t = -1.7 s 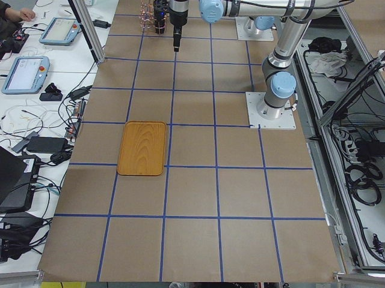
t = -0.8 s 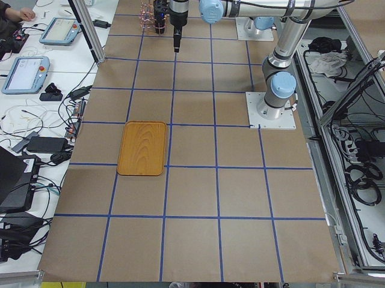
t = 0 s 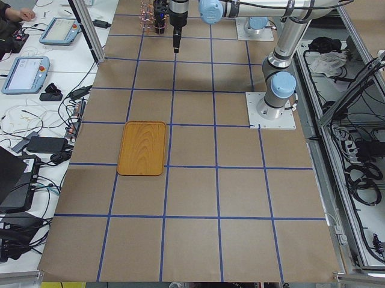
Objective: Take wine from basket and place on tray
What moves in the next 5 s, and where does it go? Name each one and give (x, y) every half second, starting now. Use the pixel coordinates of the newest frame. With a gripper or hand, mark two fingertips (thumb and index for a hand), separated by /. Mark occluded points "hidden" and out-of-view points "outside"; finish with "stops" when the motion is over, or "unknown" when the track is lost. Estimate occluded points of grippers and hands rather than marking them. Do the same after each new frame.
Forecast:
dark wine bottle: (159, 13) hidden hidden hidden hidden hidden (185, 26) (184, 31) (183, 38) (181, 46) (184, 49)
robot's left gripper: (177, 52)/(178, 40) (177, 52)/(178, 40) (177, 53)/(178, 41) (177, 53)/(178, 41) (176, 53)/(177, 41) (175, 55)/(176, 42) (171, 64)/(172, 51) (169, 75)/(171, 62) stops
robot's right gripper: outside outside outside outside outside outside outside (183, 19)/(184, 16) (180, 30)/(181, 27) (180, 32)/(181, 29) (187, 36)/(187, 32)

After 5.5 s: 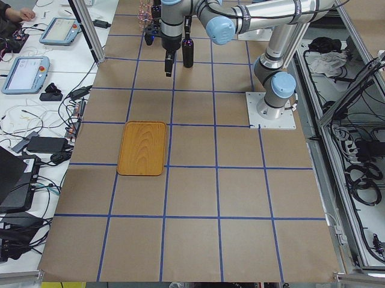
dark wine bottle: (188, 50) (188, 51) (188, 51) (188, 51) (188, 51) (188, 51) (188, 51) (188, 51) (188, 51) (183, 51) (176, 52)
robot's left gripper: (169, 76)/(171, 62) (169, 75)/(171, 61) (169, 69)/(172, 56) (171, 56)/(174, 44) (178, 37)/(180, 26) (184, 30)/(186, 19) (186, 32)/(188, 22) (188, 38)/(190, 28) (189, 39)/(191, 31) stops
robot's right gripper: (188, 36)/(189, 32) (188, 37)/(190, 31) (187, 30)/(189, 21) (185, 5)/outside outside outside stops

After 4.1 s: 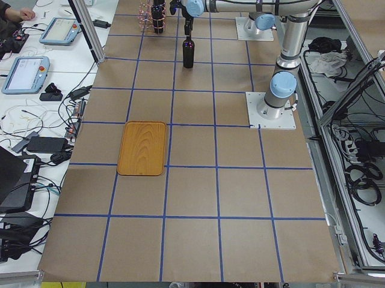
dark wine bottle: (188, 51) (182, 52) (175, 52) (169, 53) (155, 78) (149, 96) (145, 112) (141, 127) (140, 132) stops
human hand: (30, 20)/(34, 17) (30, 19)/(35, 17) (30, 19)/(35, 16) (31, 19)/(35, 16) (32, 19)/(37, 16) (33, 20)/(39, 17) (35, 21)/(42, 18) stops
robot's left gripper: (189, 39)/(191, 31) (189, 38)/(190, 34) (186, 36)/(187, 32) (170, 39)/(171, 35) (155, 64)/(156, 59) (146, 89)/(147, 84) (141, 107)/(142, 102) (139, 116)/(140, 110) (138, 121)/(139, 115) (138, 122)/(139, 114) (148, 106)/(149, 90)

